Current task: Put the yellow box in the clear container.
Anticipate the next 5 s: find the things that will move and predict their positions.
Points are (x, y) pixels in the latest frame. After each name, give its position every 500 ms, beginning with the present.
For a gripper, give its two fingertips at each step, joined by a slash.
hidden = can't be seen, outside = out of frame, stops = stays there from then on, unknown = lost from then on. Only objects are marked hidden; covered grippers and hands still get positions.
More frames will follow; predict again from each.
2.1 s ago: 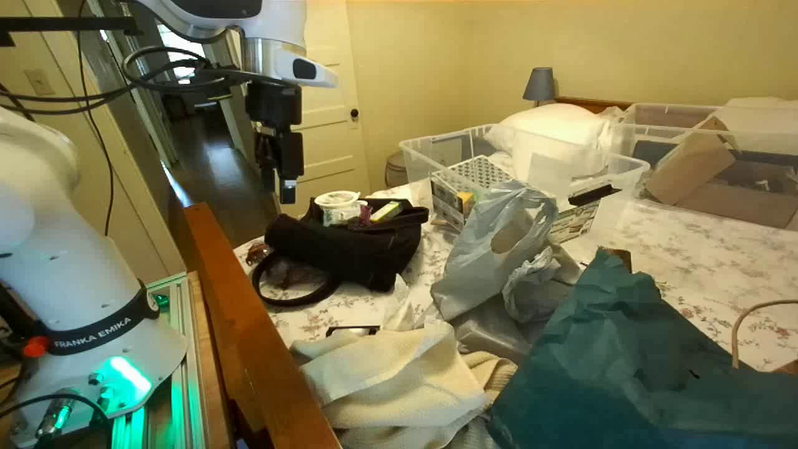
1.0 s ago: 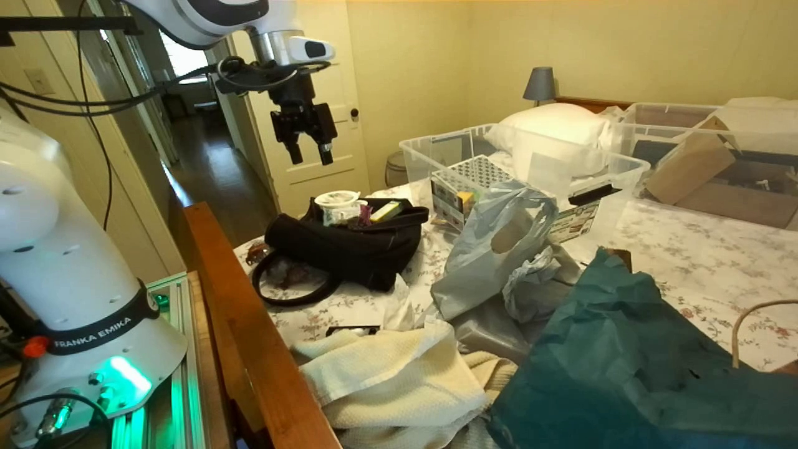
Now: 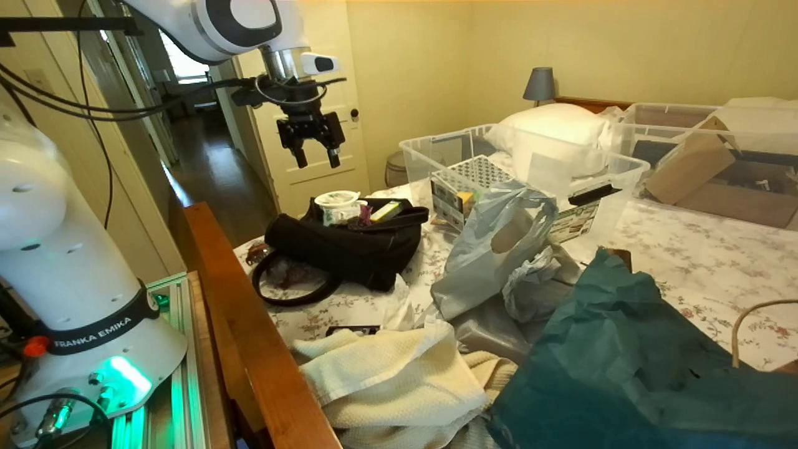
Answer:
gripper: (336, 166)/(306, 167) (336, 174)/(306, 174) (341, 191)/(310, 189) (342, 192)/(311, 190) (348, 206)/(318, 202) (357, 222)/(326, 218) (364, 236)/(334, 230) (369, 248)/(340, 241) (363, 250)/(348, 246) (356, 247)/(355, 247) (355, 245)/(354, 245)

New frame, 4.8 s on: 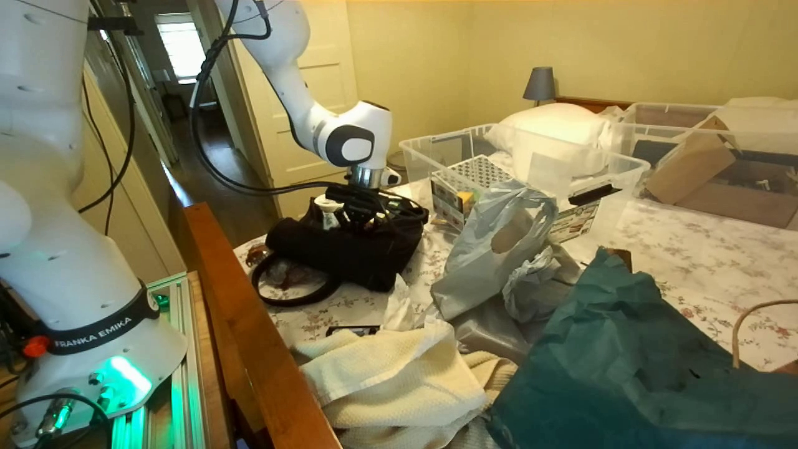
small yellow box: hidden (357, 234) (352, 223) (353, 201) (367, 176) (388, 153) (418, 132) (446, 136) (471, 172) (454, 233) (454, 233)
gripper: (355, 246)/(355, 246) (355, 241)/(354, 240) (356, 229)/(355, 229) (361, 197)/(360, 197) (363, 190)/(362, 189) (387, 163)/(387, 162) (413, 139)/(413, 138) (441, 139)/(441, 138) (457, 150)/(461, 144) (451, 144)/(461, 122) (432, 149)/(433, 121)

